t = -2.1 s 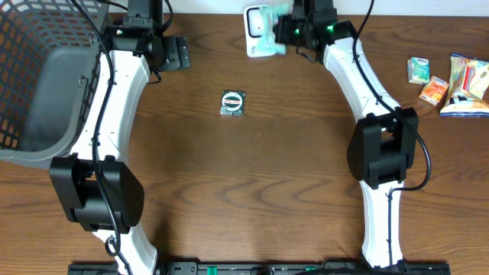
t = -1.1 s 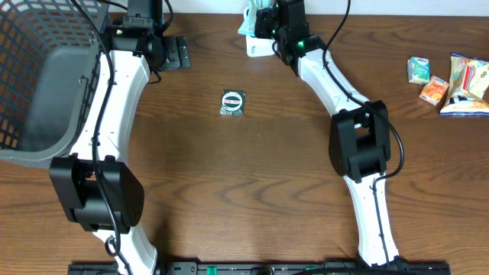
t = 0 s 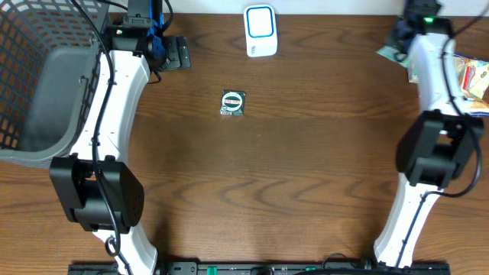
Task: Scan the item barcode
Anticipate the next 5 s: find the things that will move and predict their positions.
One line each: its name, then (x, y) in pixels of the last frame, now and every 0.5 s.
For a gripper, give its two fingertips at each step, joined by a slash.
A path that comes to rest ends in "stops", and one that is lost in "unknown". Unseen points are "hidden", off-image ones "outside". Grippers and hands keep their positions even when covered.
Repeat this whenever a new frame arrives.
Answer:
teal wipes packet: (397, 53) (442, 71) hidden hidden (441, 66) stops
small dark box with round white logo: (232, 103) (232, 103) (232, 103) (232, 103) (232, 103) (233, 103) (236, 104) (246, 106) (251, 106) (255, 106) (258, 104)
robot's right gripper: (408, 40)/(409, 40) (438, 53)/(467, 71) (367, 40)/(393, 55) (265, 59)/(288, 62) (220, 78)/(255, 75) (219, 90)/(250, 88) (224, 101)/(246, 100) (241, 106)/(261, 104) (236, 101)/(267, 95) (242, 106)/(266, 103) (247, 104)/(264, 102)

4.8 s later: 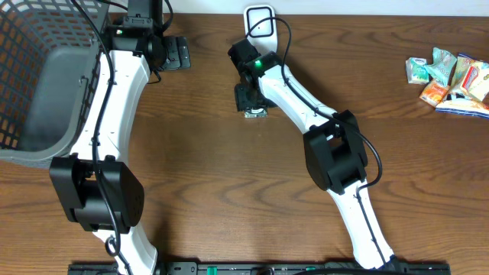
small dark box with round white logo: (256, 105) (262, 101) (263, 81) (264, 60) (266, 38) (264, 34) (259, 35) (255, 33) hidden hidden hidden
robot's right gripper: (244, 105)/(265, 103) (252, 98)/(269, 98) (249, 69)/(261, 77) (263, 44)/(268, 61) (262, 20)/(264, 40) (259, 21)/(261, 41) (255, 21)/(261, 37) (254, 14)/(270, 22) outside outside/(277, 2) (258, 2)/(276, 4)

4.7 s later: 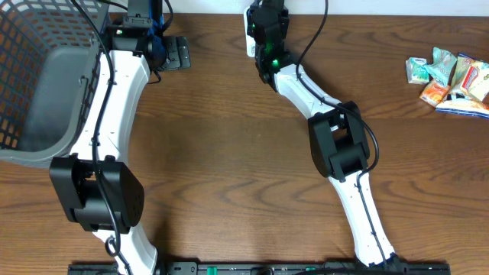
robot's right gripper: (259, 1)/(277, 3) (274, 5)/(292, 9) (378, 5)/(396, 12) (445, 39)/(464, 49) (436, 48)/(468, 66) (404, 58)/(439, 73) (374, 29)/(422, 40) (342, 73)/(396, 74) (341, 111)/(393, 110) (341, 122)/(393, 119) (338, 139)/(388, 135)

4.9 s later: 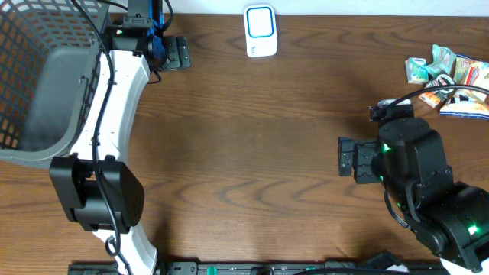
robot's right gripper: (340, 139)/(390, 135) (331, 147)/(376, 144) (332, 161)/(375, 155) (332, 159)/(372, 153) (329, 157)/(368, 149) (338, 154)/(378, 148) (341, 153)/(382, 148) (343, 158)/(385, 153) (349, 157)/(392, 154) stops

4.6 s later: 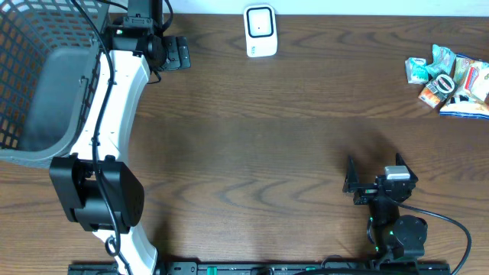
robot's left gripper: (141, 59)/(180, 56) (141, 59)/(180, 56) (141, 59)/(180, 56) (141, 59)/(180, 56) (141, 59)/(180, 56) (141, 88)/(179, 86) (160, 101)/(197, 100) (148, 124)/(187, 122) (139, 153)/(179, 150) (136, 162)/(176, 160) (137, 149)/(175, 147)

